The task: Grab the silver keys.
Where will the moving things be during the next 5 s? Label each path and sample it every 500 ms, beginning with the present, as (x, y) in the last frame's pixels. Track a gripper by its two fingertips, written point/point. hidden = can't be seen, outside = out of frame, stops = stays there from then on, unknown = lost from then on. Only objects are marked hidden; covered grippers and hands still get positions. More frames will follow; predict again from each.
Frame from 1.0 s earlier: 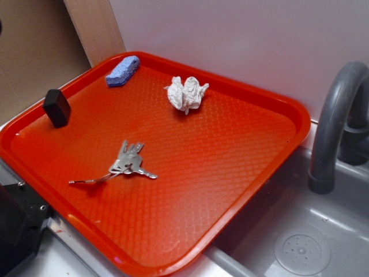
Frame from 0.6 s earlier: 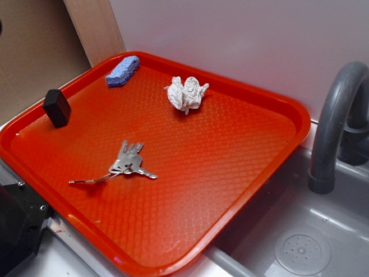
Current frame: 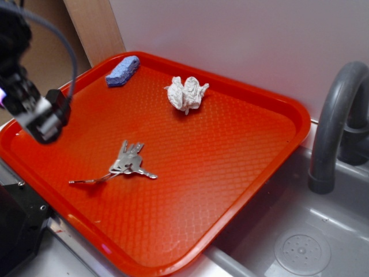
robot's right gripper: (18, 103)/(47, 129) (61, 126)/(91, 148) (97, 151)/(128, 171) (128, 166)/(154, 182) (132, 150)/(143, 156) (134, 151)/(148, 159) (112, 150)/(133, 176) (102, 175)/(120, 208) (101, 176)/(120, 210) (110, 168)/(124, 193) (114, 169)/(120, 181)

